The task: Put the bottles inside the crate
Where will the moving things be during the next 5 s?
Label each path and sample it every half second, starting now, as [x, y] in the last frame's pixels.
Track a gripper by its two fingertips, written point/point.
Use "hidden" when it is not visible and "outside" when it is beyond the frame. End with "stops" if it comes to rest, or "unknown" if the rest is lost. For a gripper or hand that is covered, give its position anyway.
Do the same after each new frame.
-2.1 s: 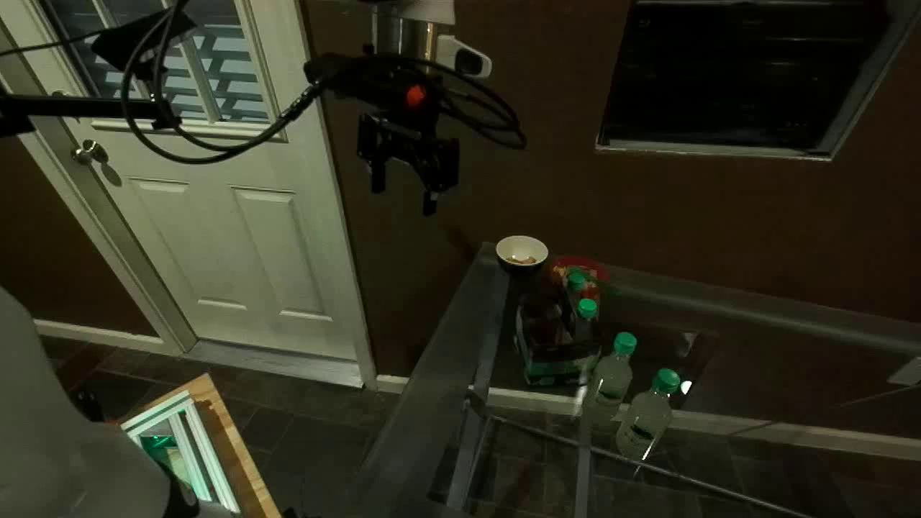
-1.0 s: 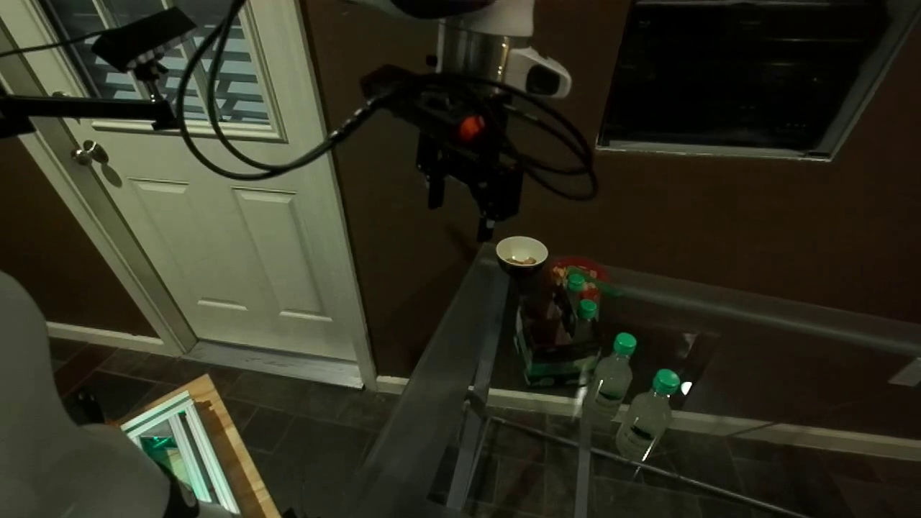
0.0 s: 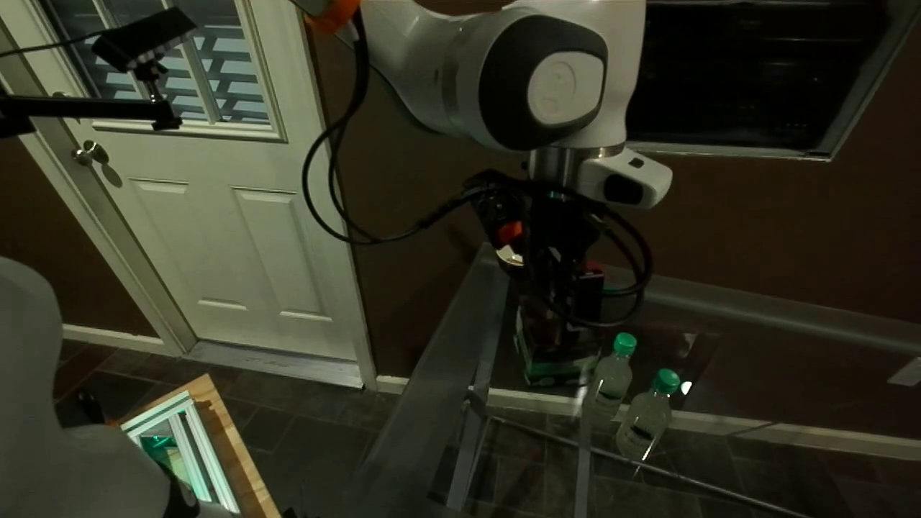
clear bottle with green cap: [612, 377] [612, 377] [612, 377] [612, 377] [612, 377] [612, 378] [612, 378] [603, 373] [577, 333] [552, 293] [546, 281]
gripper: [570, 339]/[544, 297] [586, 342]/[560, 299] [590, 347]/[565, 303] [615, 354]/[594, 307] [630, 358]/[614, 320] [630, 363]/[621, 340] [630, 361]/[624, 346] [624, 352]/[619, 337] [596, 305]/[590, 291] [567, 257]/[560, 244] [553, 238]/[546, 227]

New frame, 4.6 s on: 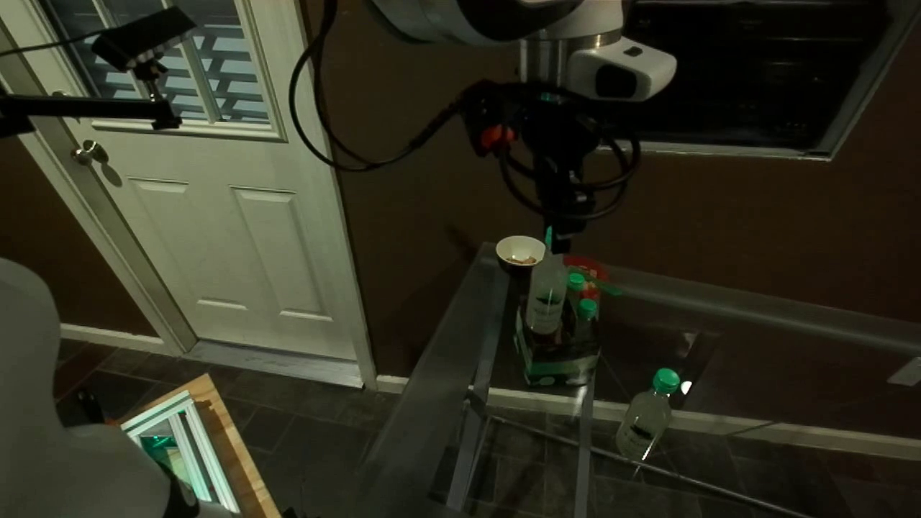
clear bottle with green cap: [547, 285] [546, 280] [546, 276] [545, 274] [541, 283] [538, 304] [540, 318] stops
gripper: [563, 252]/[556, 240] [553, 234]/[545, 223] [555, 231]/[547, 221] [557, 243]/[550, 232] [552, 254]/[546, 244] [545, 276]/[539, 266] [545, 293]/[540, 283] [557, 301]/[546, 280] [590, 310]/[567, 277] [644, 360]/[618, 315] [667, 383]/[653, 347]

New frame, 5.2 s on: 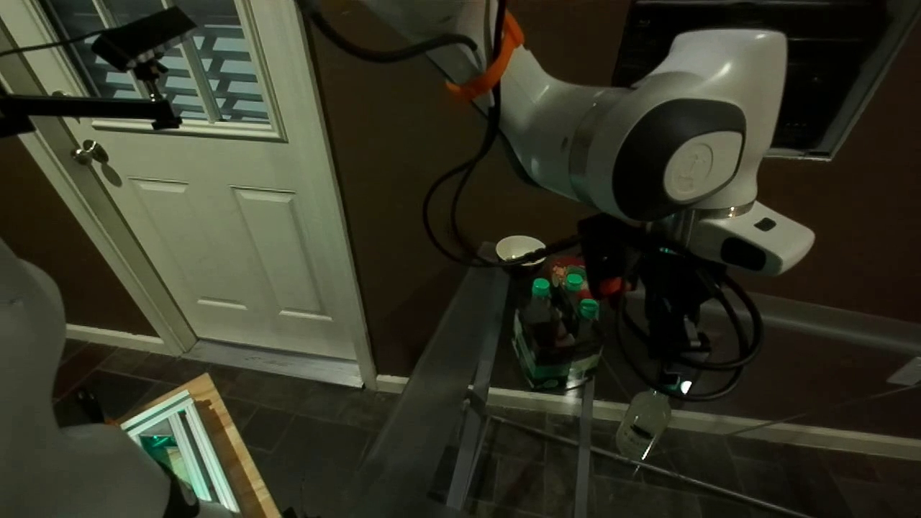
clear bottle with green cap: [646, 417] [651, 420] [653, 422] [653, 423] [645, 412] [620, 381] [586, 339] [558, 304] [556, 301] [554, 299] [551, 322]
gripper: [667, 383]/[658, 358] [680, 389]/[671, 366] [678, 392]/[669, 369] [674, 399]/[666, 376] [670, 390]/[664, 373] [627, 352]/[621, 337] [591, 305]/[584, 291] [569, 260]/[562, 248] [568, 251]/[561, 239] [562, 264]/[555, 252] [558, 286]/[551, 274]

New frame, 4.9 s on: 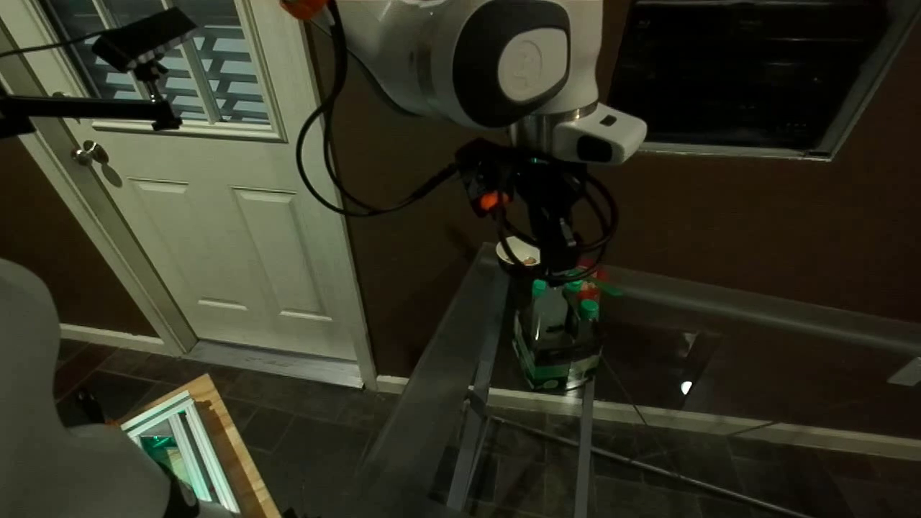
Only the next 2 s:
clear bottle with green cap: [551, 319] [550, 337] [551, 343] stops
gripper: [558, 283]/[551, 271] [557, 306]/[550, 294] [556, 322]/[549, 310] [560, 324]/[550, 306] [580, 298]/[550, 262]

